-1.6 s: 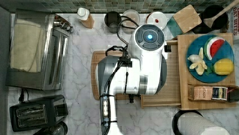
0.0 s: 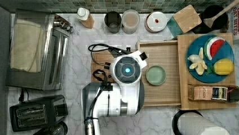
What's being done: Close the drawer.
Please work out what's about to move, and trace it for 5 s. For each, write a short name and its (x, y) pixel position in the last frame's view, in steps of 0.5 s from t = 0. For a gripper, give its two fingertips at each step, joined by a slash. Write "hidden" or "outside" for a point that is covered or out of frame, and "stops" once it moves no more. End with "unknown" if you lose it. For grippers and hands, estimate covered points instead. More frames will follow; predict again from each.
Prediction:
wooden drawer with black handle: (162, 74) (162, 74) (162, 74) (162, 74) (162, 74) (162, 74) (165, 74) (173, 73) (185, 73) (195, 73) (201, 72)
small green bowl: (156, 75) (156, 75) (156, 75) (156, 75) (156, 75) (156, 75) (159, 75) (167, 75) (173, 75) hidden hidden
gripper: (120, 69)/(116, 68) (111, 69)/(108, 69) (115, 73)/(111, 73) (117, 72)/(114, 73) (117, 74)/(114, 75) (119, 73)/(116, 74) (128, 71)/(125, 72) (138, 71)/(135, 72) (151, 70)/(147, 71) (167, 69)/(164, 70) (166, 69)/(163, 69)

